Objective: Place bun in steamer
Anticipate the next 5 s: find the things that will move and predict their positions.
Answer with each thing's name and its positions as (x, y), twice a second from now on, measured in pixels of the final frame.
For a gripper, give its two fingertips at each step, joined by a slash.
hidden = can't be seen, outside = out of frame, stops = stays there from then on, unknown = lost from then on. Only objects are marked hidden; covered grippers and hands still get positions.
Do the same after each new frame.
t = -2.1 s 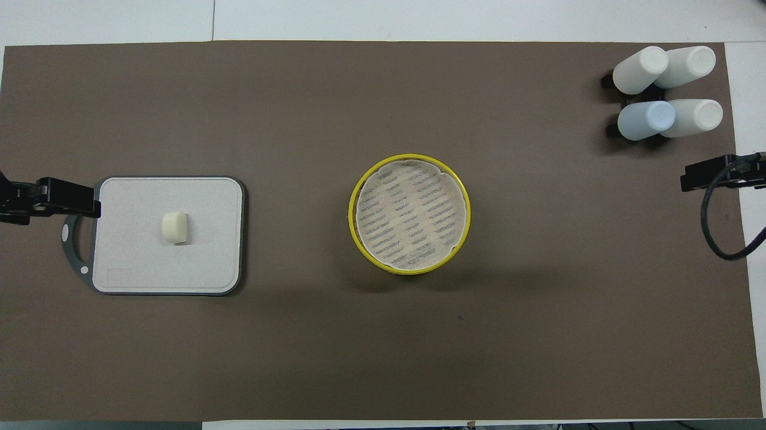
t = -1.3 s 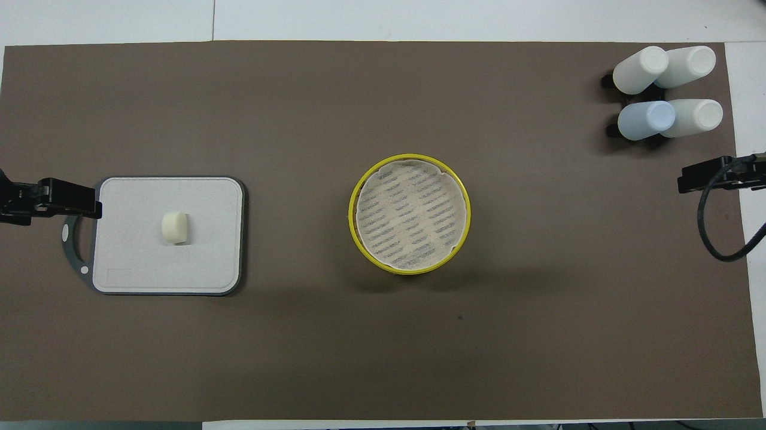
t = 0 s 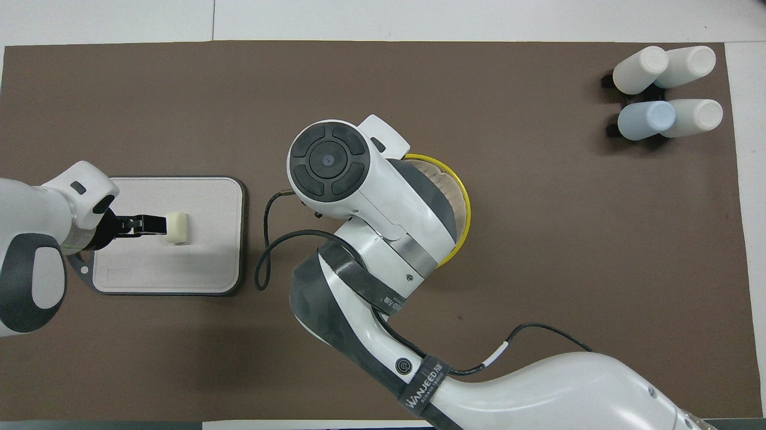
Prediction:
white bun: (176, 227) (176, 227) (176, 227) (176, 227) (169, 222) (129, 201) (115, 203) (118, 202) (291, 204) hidden hidden
yellow-rimmed translucent steamer lid: (409, 214) (409, 214) (409, 214) (409, 214) (409, 214) (409, 214) (420, 204) (460, 179) hidden (624, 167) (608, 173)
robot's left gripper: (159, 227)/(112, 232) (181, 226)/(138, 231) (187, 225)/(145, 229) (184, 225)/(166, 227) (179, 220)/(163, 221) (144, 197)/(125, 199) (125, 198)/(103, 200) (138, 196)/(116, 199) (307, 195)/(287, 200) (399, 216)/(381, 219) (409, 220)/(389, 224)
robot's right gripper: (380, 193)/(329, 197) (380, 199)/(333, 199) (364, 212)/(340, 213) (363, 214)/(342, 215) (361, 215)/(345, 216) (351, 216)/(348, 216) (353, 212)/(350, 212) (404, 184)/(400, 184) (518, 173)/(514, 174) (571, 180)/(567, 181) (550, 191)/(546, 192)

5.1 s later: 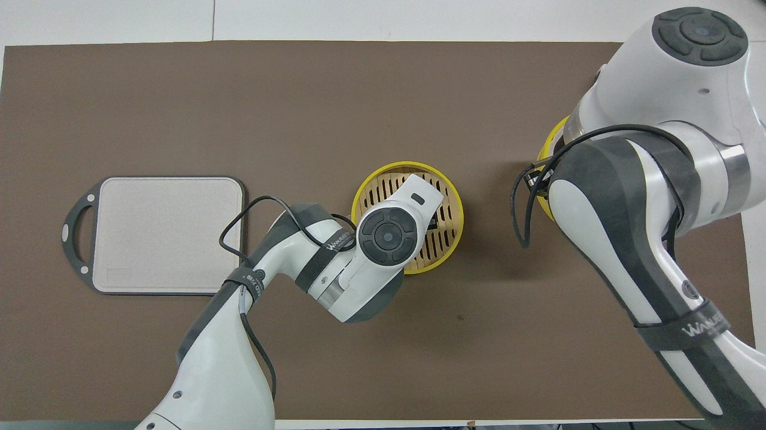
yellow-rimmed translucent steamer lid: (606, 174) (544, 186) (483, 198) (424, 209) (419, 203) (412, 207) (408, 205) (408, 207) (408, 209) stops
robot's left gripper: (412, 220)/(386, 224) (404, 205)/(359, 215) (293, 173)/(240, 187) (157, 181)/(94, 191) (107, 202)/(40, 210) stops
robot's right gripper: (550, 191)/(546, 192) (534, 181)/(530, 183) (452, 191)/(448, 192) (358, 220)/(355, 221) (361, 212)/(357, 212) (352, 213)/(349, 213) (350, 211)/(346, 212) (349, 213)/(346, 214) (350, 215)/(346, 215) (352, 219)/(349, 219) (361, 219)/(345, 221)

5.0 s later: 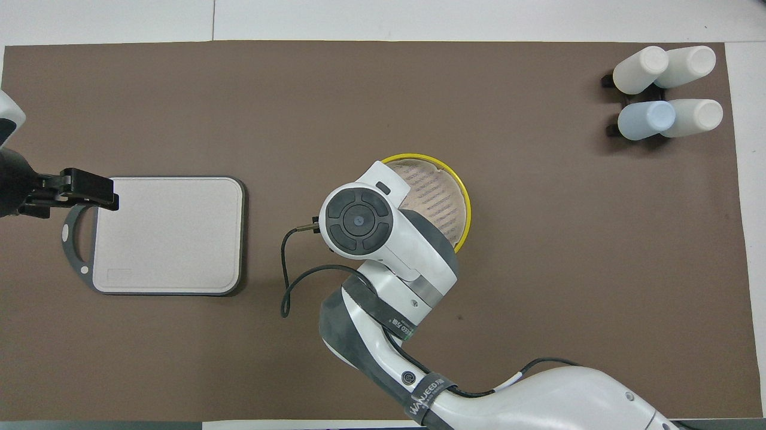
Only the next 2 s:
robot's right gripper: (361, 219)/(345, 221) (419, 185)/(369, 184) (560, 179)/(501, 177) (668, 188)/(604, 190) (674, 183)/(611, 186)

